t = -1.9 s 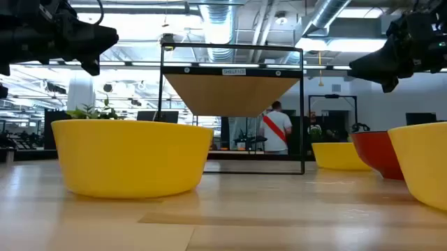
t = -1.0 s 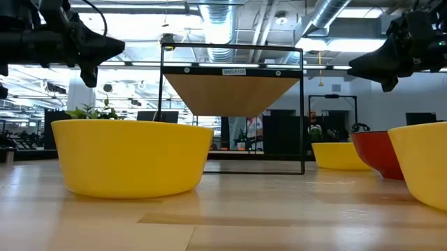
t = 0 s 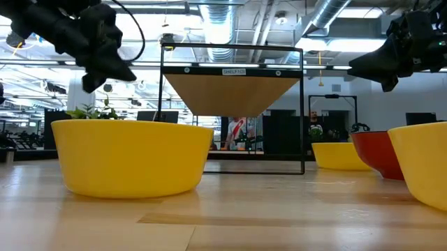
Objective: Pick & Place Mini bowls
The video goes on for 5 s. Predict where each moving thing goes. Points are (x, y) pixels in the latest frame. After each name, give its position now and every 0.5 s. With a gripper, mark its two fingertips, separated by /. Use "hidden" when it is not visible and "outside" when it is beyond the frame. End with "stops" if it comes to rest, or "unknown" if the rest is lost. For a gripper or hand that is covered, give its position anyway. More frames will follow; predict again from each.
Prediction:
robot's left gripper: (133, 83)/(133, 82) (87, 107)/(88, 107) (88, 113)/(88, 113) (88, 121)/(89, 121) (91, 122)/(94, 118) (93, 129)/(100, 123) (95, 131)/(102, 125) (92, 142)/(100, 136) (91, 145)/(96, 141) (94, 143)/(94, 143) (64, 131)/(64, 130)

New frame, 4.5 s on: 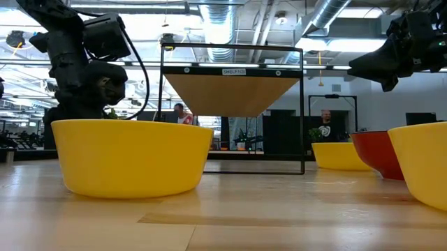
red mini bowl: hidden hidden hidden (131, 14) (174, 29) (218, 43) (235, 65) hidden hidden hidden hidden
robot's left gripper: (94, 143)/(94, 143) (64, 131)/(64, 130) (102, 56)/(102, 56) (134, 29)/(134, 29) (192, 32)/(192, 32) (219, 43)/(220, 42) (225, 65)/(225, 65) (215, 86)/(216, 86) (214, 89)/(214, 89) (212, 93)/(212, 92) (211, 92)/(211, 91)

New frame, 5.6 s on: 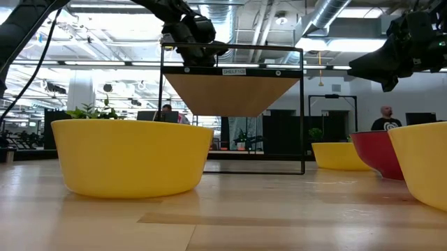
robot's left gripper: (209, 92)/(213, 89) (200, 61)/(204, 57) (152, 35)/(156, 29) (101, 34)/(105, 25) (70, 35)/(73, 25) (72, 74)/(72, 66) (92, 94)/(92, 86) (108, 73)/(106, 67) (118, 69)/(116, 64) (116, 88)/(114, 83) (115, 89)/(112, 83)
robot's right gripper: (349, 66)/(347, 72) (349, 66)/(347, 72) (349, 66)/(347, 72) (349, 66)/(347, 72) (348, 54)/(346, 63) (355, 16)/(350, 29) outside outside (387, 22)/(391, 34) (426, 68)/(436, 75) (433, 117)/outside

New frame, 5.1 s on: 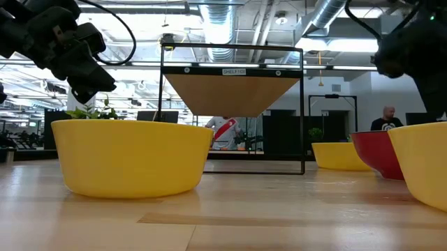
red mini bowl: (398, 153) (398, 153) (398, 153) (398, 153) (397, 153) (397, 153) (401, 113) (369, 36) (318, 5) (287, 2) (256, 11)
robot's left gripper: (115, 89)/(112, 83) (114, 87)/(112, 81) (115, 86)/(112, 80) (115, 86)/(112, 80) (115, 86)/(112, 80) (120, 77)/(118, 71) (125, 66)/(121, 60) (133, 7)/outside outside outside outside
robot's right gripper: (433, 121)/outside (442, 127)/outside (446, 142)/outside (446, 144)/outside (444, 147)/(445, 147) (437, 138)/(437, 138) (421, 104)/(421, 104) (386, 56)/(386, 56) (334, 19)/(334, 19) (308, 2)/(308, 2) (270, 16)/(270, 16)

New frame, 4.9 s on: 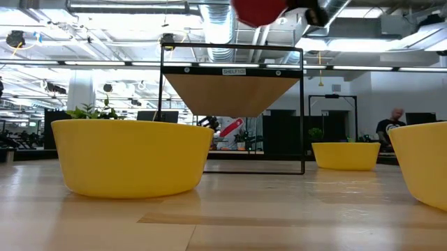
red mini bowl: (259, 8) (240, 28) (236, 35) (231, 48) (226, 64) hidden hidden hidden hidden hidden hidden
robot's left gripper: outside outside outside outside/(167, 1) (139, 7)/(144, 1) (141, 24)/(145, 17) (142, 38)/(146, 31) (143, 40)/(146, 34) (143, 40)/(146, 33) (144, 37)/(146, 30) (144, 37)/(146, 29)
robot's right gripper: (275, 14)/(275, 14) (259, 33)/(259, 33) (257, 38)/(257, 38) (247, 48)/(247, 48) (240, 65)/(240, 65) (242, 71)/(242, 71) (242, 75)/(242, 75) stops

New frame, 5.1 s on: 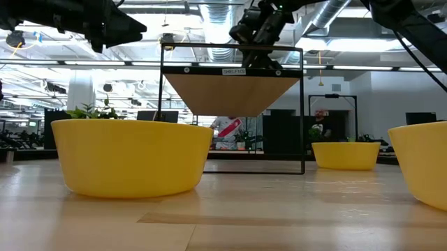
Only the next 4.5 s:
robot's left gripper: (144, 36)/(146, 29) (144, 36)/(146, 29) (143, 43)/(145, 37) (143, 43)/(145, 36) (145, 32)/(143, 19) outside outside outside outside outside
robot's right gripper: (241, 74)/(244, 77) (242, 71)/(245, 74) (272, 32)/(273, 35) outside (288, 12)/(289, 15) (302, 34)/(302, 39) (309, 27)/(309, 32) (315, 25)/(314, 30) (340, 21)/(338, 27) (337, 65)/(336, 70)

